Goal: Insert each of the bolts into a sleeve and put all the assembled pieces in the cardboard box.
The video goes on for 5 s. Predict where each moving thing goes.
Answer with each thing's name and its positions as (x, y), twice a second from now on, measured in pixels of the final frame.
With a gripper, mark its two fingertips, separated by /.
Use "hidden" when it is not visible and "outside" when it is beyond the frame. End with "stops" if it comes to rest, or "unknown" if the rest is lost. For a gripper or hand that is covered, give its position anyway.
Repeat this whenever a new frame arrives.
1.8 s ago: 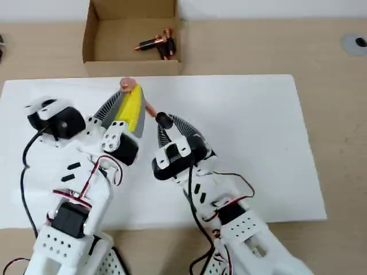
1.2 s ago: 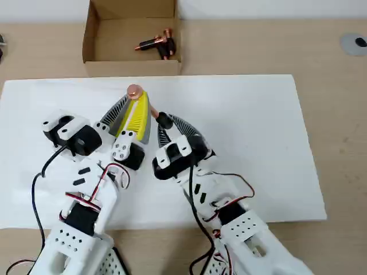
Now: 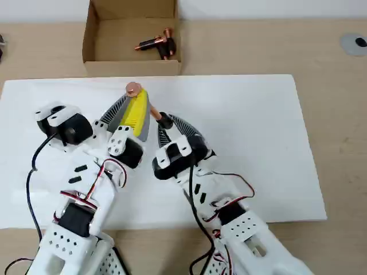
copper bolt: (145, 103) (147, 107) (147, 108) (147, 108) (147, 108) (150, 112) (155, 121) (161, 125) (167, 126) (171, 126) hidden
left gripper: (128, 93)/(143, 89) (131, 97)/(145, 94) (131, 98)/(146, 94) (131, 98)/(146, 94) (132, 98)/(147, 94) (135, 102)/(149, 99) (141, 111)/(155, 109) (136, 114)/(152, 113) (123, 113)/(141, 112) (107, 111)/(127, 109) (79, 116)/(99, 111)
right gripper: (159, 123)/(169, 115) (159, 124)/(170, 115) (159, 124)/(170, 115) (157, 125)/(168, 115) (156, 125)/(166, 116) (155, 125)/(165, 117) (155, 125)/(165, 117) (155, 125)/(164, 118) (155, 125)/(162, 120) (156, 123)/(162, 119) (159, 119)/(165, 115)

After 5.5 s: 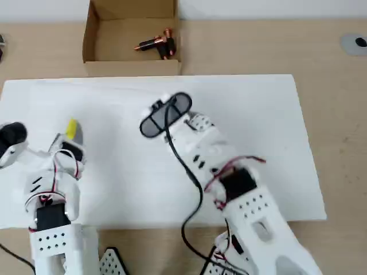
copper bolt: hidden hidden (172, 126) (172, 126) (172, 126) (171, 126) (171, 126) (171, 126) (171, 127) (168, 111) (166, 96)
left gripper: (53, 125)/(73, 119) (44, 136)/(61, 129) (45, 138)/(63, 131) (45, 140)/(62, 133) (44, 141)/(62, 135) (44, 143)/(61, 136) (45, 145)/(62, 139) (46, 147)/(63, 142) stops
right gripper: (161, 119)/(167, 115) (167, 125)/(174, 121) (167, 129)/(175, 125) (167, 129)/(177, 124) (166, 129)/(178, 124) (165, 129)/(179, 123) (166, 129)/(178, 124) (167, 128)/(177, 124) (167, 129)/(176, 125) (164, 113)/(173, 110) (157, 83)/(166, 79)

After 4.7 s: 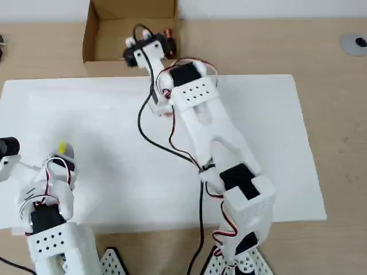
copper bolt: (166, 100) (165, 94) (164, 92) (164, 92) hidden (164, 92) stops
left gripper: (46, 148)/(63, 142) (46, 148)/(63, 142) (46, 148)/(63, 142) (48, 147)/(65, 144) (60, 131)/(79, 128) (97, 107)/(118, 106) (121, 100)/(143, 100) (144, 89)/(165, 88) (151, 82)/(171, 78) (152, 88)/(170, 83) (157, 91)/(170, 88)
right gripper: (162, 103)/(171, 99) (154, 70)/(164, 66) (151, 57)/(162, 53) (160, 86)/(169, 82) (170, 100)/(179, 94) (193, 123)/(202, 116) (210, 142)/(219, 135) (212, 148)/(221, 141) stops

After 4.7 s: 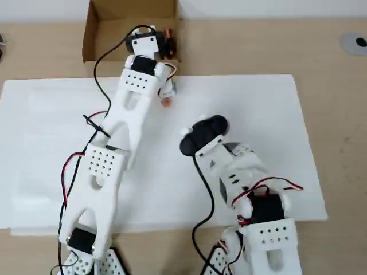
copper bolt: (164, 92) (163, 92) (151, 90) (124, 87) (89, 109) (75, 138) (79, 156) (95, 160) (106, 158) (103, 148) (103, 153)
left gripper: (157, 91)/(173, 87) (158, 91)/(169, 89) (148, 90)/(156, 90) (121, 88)/(129, 88) (86, 107)/(94, 106) (71, 138)/(80, 137) (75, 161)/(84, 161) (89, 161)/(96, 165) (99, 158)/(106, 164) (96, 146)/(106, 151) (84, 142)/(99, 141)
right gripper: (210, 149)/(220, 142) (210, 149)/(220, 142) (210, 149)/(220, 142) (210, 149)/(220, 142) (210, 149)/(220, 142) (204, 148)/(212, 141) (194, 147)/(202, 139) stops

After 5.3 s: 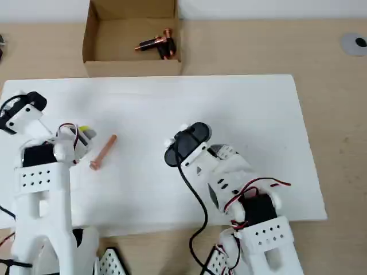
copper bolt: (103, 153) (103, 153) (103, 153) (108, 151) (111, 150) (111, 150) (113, 152) (114, 152) (112, 144) (111, 141) (110, 139)
left gripper: (68, 138)/(85, 127) (70, 143)/(86, 128) (72, 147)/(87, 129) (79, 143)/(91, 121) (78, 140)/(86, 117) (89, 147)/(96, 124) (96, 148)/(106, 124) (95, 144)/(105, 119) (95, 143)/(105, 119) (87, 145)/(94, 120) (85, 144)/(88, 119)
right gripper: (194, 150)/(202, 142) (196, 153)/(204, 145) (197, 156)/(205, 148) (192, 148)/(200, 140) (184, 139)/(192, 132) (180, 136)/(188, 129) stops

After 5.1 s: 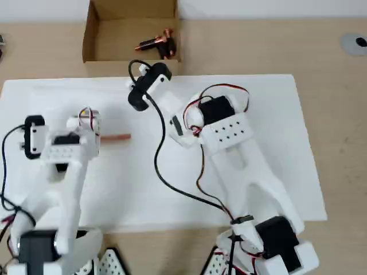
copper bolt: (110, 138) (111, 141) (111, 141) (111, 141) (109, 144) (107, 140) (91, 106) (102, 98) (102, 96) (109, 100) (121, 102)
black sleeve: hidden hidden hidden hidden hidden hidden hidden hidden hidden (179, 123) (160, 138)
white paper sheet: (132, 156) (132, 156) (132, 156) (132, 156) (128, 167) (125, 171) stops
left gripper: (85, 144)/(87, 118) (89, 149)/(91, 127) (93, 155)/(94, 132) (97, 155)/(97, 133) (97, 149)/(98, 140) (94, 144)/(95, 135) (78, 109)/(81, 99) (88, 91)/(95, 84) (88, 86)/(97, 79) (96, 91)/(105, 85) (108, 94)/(119, 89)
right gripper: (181, 133)/(189, 127) (181, 133)/(189, 127) (181, 133)/(189, 127) (181, 133)/(189, 127) (181, 133)/(189, 127) (181, 133)/(189, 127) (179, 131)/(188, 124) (178, 105)/(187, 97) (189, 117)/(200, 110) (179, 125)/(190, 119) (154, 142)/(165, 133)

